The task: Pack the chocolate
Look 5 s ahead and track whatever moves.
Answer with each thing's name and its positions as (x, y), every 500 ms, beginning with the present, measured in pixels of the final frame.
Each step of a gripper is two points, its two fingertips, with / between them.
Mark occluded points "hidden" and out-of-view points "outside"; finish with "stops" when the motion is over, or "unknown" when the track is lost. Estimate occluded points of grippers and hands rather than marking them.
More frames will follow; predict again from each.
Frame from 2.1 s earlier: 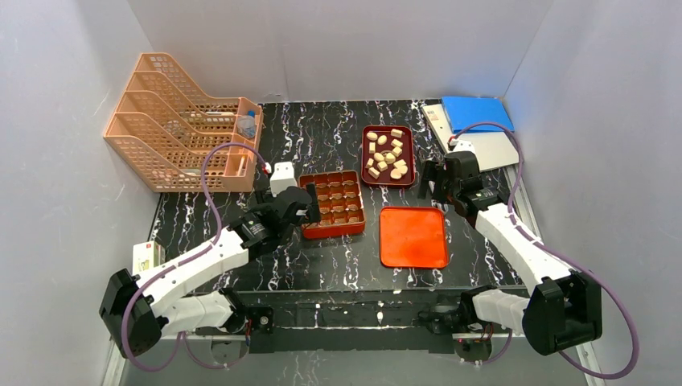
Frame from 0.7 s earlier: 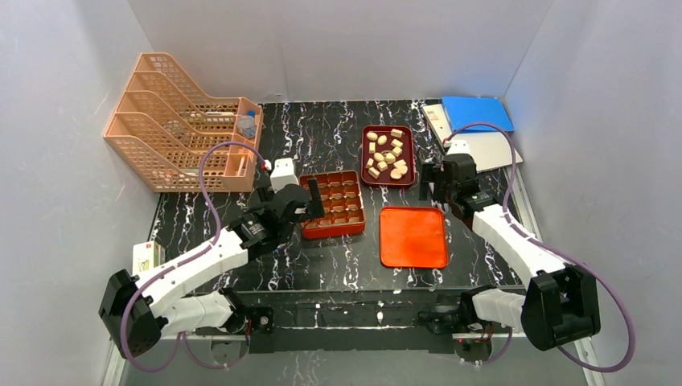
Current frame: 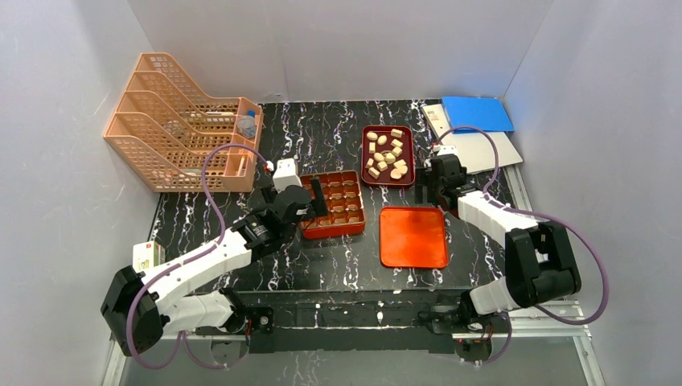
metal tongs: (438, 187) (438, 187) (438, 187) (438, 187) (437, 187) (437, 185) (438, 180) (439, 176) (433, 173) (423, 166) (413, 166)
robot's right gripper: (421, 193)/(451, 194) (426, 186)/(455, 188) (425, 187)/(451, 189) (427, 188)/(448, 189) (430, 188)/(443, 189) (431, 187)/(442, 188) (433, 181)/(443, 182) (433, 179)/(443, 180) (430, 174)/(440, 175) (418, 168)/(428, 168) (411, 173)/(421, 173)

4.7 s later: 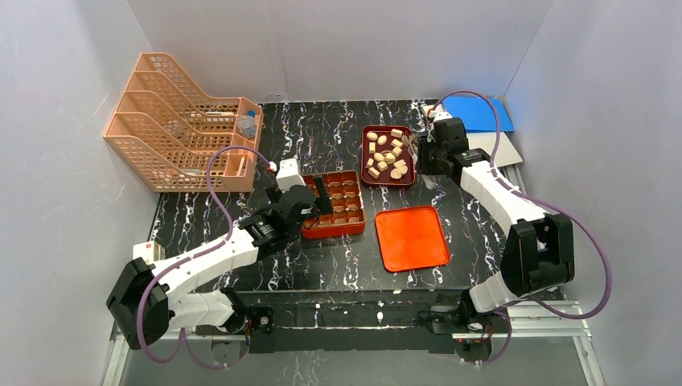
metal tongs: (419, 162) (411, 168) (403, 174) (404, 173) (403, 172) (399, 171) (397, 169) (395, 166) (395, 164) (399, 158) (399, 165)
robot's right gripper: (416, 166)/(426, 166) (408, 175)/(418, 174) (401, 179)/(412, 177) (404, 178)/(414, 176) (403, 177)/(413, 175) (398, 176)/(409, 174) (396, 176)/(408, 174) (394, 170)/(405, 168) (395, 169)/(405, 167) (397, 161)/(407, 159) (398, 167)/(408, 165)

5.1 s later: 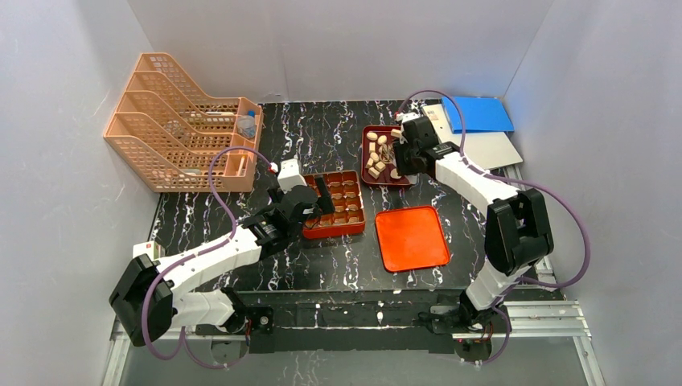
metal tongs: (399, 165) (395, 164) (395, 166) (394, 167) (396, 159) (384, 168) (370, 187) (366, 193) (368, 190) (370, 187) (372, 184)
white chocolate piece: (388, 157) (388, 157) (386, 155) (385, 155) (385, 145) (369, 152) (354, 169) (349, 177) stops
robot's right gripper: (398, 168)/(408, 166) (395, 167)/(406, 165) (393, 169)/(405, 166) (393, 169)/(403, 167) (395, 159)/(406, 157) (381, 169)/(392, 165) (368, 193)/(378, 188) (369, 196)/(379, 191) (373, 184)/(384, 179) (389, 175)/(399, 172) (383, 180)/(393, 177)

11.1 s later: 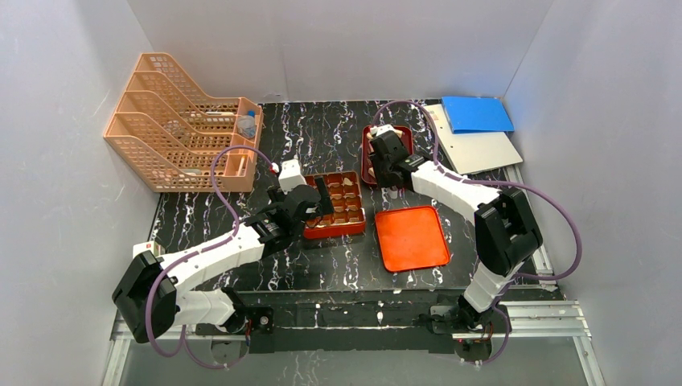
metal tongs: (383, 174) (384, 173) (386, 173) (388, 172) (390, 175) (391, 183) (392, 191) (391, 192) (390, 192) (389, 189) (388, 185)
robot's right gripper: (381, 179)/(391, 177) (382, 178)/(392, 175) (384, 177)/(394, 175) (385, 177)/(395, 175) (389, 177)/(399, 174) (392, 196)/(401, 193) (392, 196)/(402, 193) (392, 196)/(402, 193) (390, 198)/(400, 195) (385, 194)/(395, 190) (385, 192)/(394, 188)

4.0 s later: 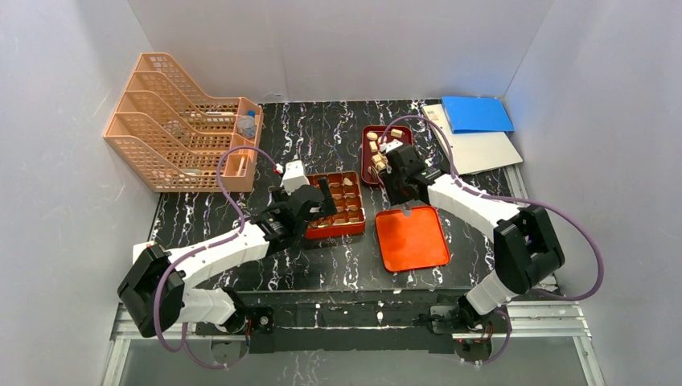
metal tongs: (390, 192) (389, 189) (388, 185) (382, 185) (374, 185) (380, 179) (389, 178) (392, 178) (389, 180) stops
robot's right gripper: (390, 198)/(400, 195) (385, 194)/(395, 190) (385, 192)/(394, 189) (381, 177)/(391, 174) (371, 187)/(380, 183) (382, 178)/(392, 174) (394, 180)/(404, 177) (389, 182)/(399, 179) (387, 185)/(397, 182) stops

